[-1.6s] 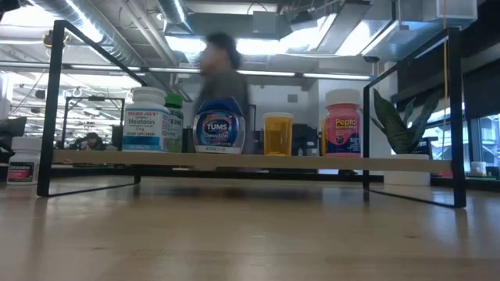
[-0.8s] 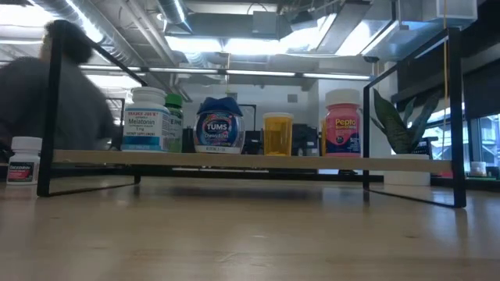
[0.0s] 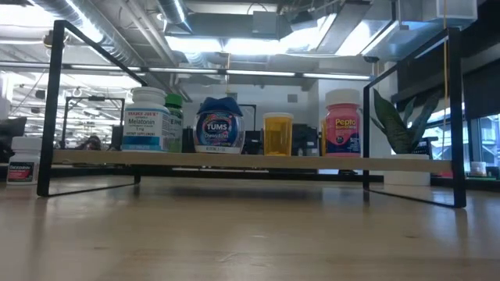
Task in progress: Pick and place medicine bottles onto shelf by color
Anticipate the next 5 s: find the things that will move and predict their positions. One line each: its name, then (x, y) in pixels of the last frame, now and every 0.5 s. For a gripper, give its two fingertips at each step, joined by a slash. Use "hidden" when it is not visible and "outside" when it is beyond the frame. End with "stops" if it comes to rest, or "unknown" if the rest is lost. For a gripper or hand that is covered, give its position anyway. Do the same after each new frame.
white and teal melatonin bottle: hidden hidden hidden hidden hidden hidden (190, 0) (200, 27) (209, 61) (212, 87) (210, 93)
robot's left gripper: outside outside outside outside outside outside outside (202, 2)/outside (215, 68)/(211, 58) (218, 72)/(215, 63) (218, 73)/(217, 64)

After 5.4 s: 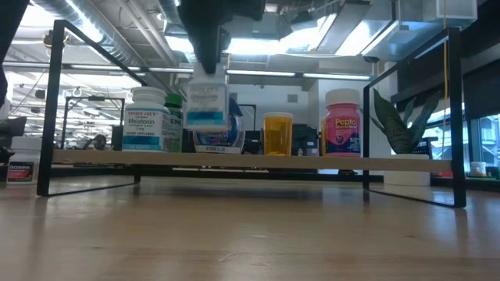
white and teal melatonin bottle: (208, 98) (208, 104) (205, 113) (202, 121) stops
robot's left gripper: (214, 83)/(212, 75) (215, 93)/(214, 87) (214, 92)/(213, 87) (210, 106)/(208, 101) (210, 106)/(208, 101) (208, 108)/(205, 102) (211, 89)/(206, 81) (199, 47)/(191, 36) (114, 18)/(107, 7) (52, 33)/(51, 23) (22, 66)/(17, 62)

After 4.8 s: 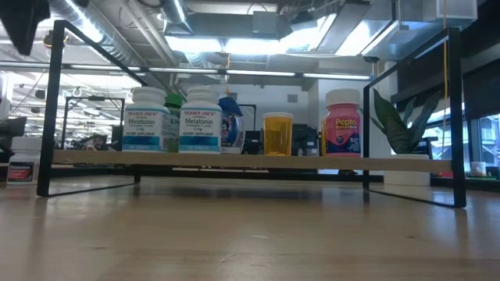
white Excedrin bottle: (24, 161) (24, 161) (24, 161) (24, 161) (24, 161) (24, 161) (24, 161) (24, 161) (24, 161) (24, 157) (26, 148)
robot's left gripper: (25, 54)/(21, 47) (19, 90)/(11, 88) (30, 117)/(24, 119) (34, 130)/(30, 133) (38, 131)/(31, 133) (35, 136)/(30, 140) (33, 140)/(28, 146) (32, 143)/(27, 149) (33, 149)/(28, 155) (34, 150)/(29, 155) (31, 145)/(27, 148)

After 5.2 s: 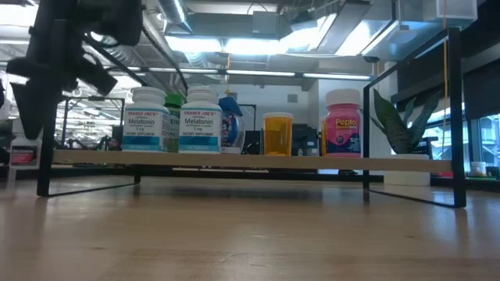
white Excedrin bottle: (27, 144) (35, 102) (66, 47) (98, 13) hidden (148, 6) (163, 37) (164, 59) (165, 49) (166, 39) (218, 27)
robot's left gripper: (34, 136)/(31, 138) (43, 97)/(40, 97) (62, 42)/(60, 36) outside outside outside (171, 33)/(163, 21) (169, 52)/(163, 45) (154, 31)/(145, 18) (171, 35)/(165, 22) (221, 29)/(216, 12)

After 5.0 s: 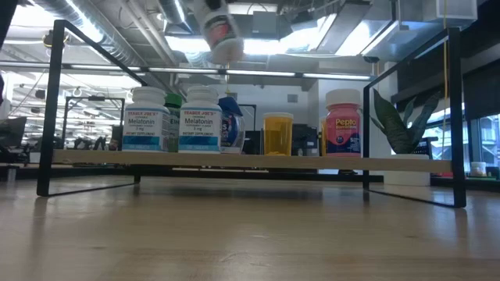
white Excedrin bottle: (218, 27) (241, 57) (261, 81) (254, 96) (251, 105) (251, 104) (250, 108) (252, 120) (253, 125) stops
robot's left gripper: (221, 29)/(216, 12) (241, 53)/(242, 40) (251, 79)/(253, 66) (252, 97)/(257, 88) (248, 100)/(253, 92) (250, 100)/(255, 92) (247, 103)/(248, 97) (250, 115)/(251, 111) (252, 119)/(253, 114) stops

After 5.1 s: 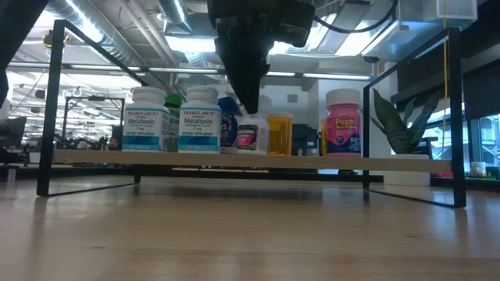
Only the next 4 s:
robot's left gripper: (253, 119)/(253, 114) (256, 101)/(256, 95) (247, 62)/(247, 54) outside outside outside outside outside outside

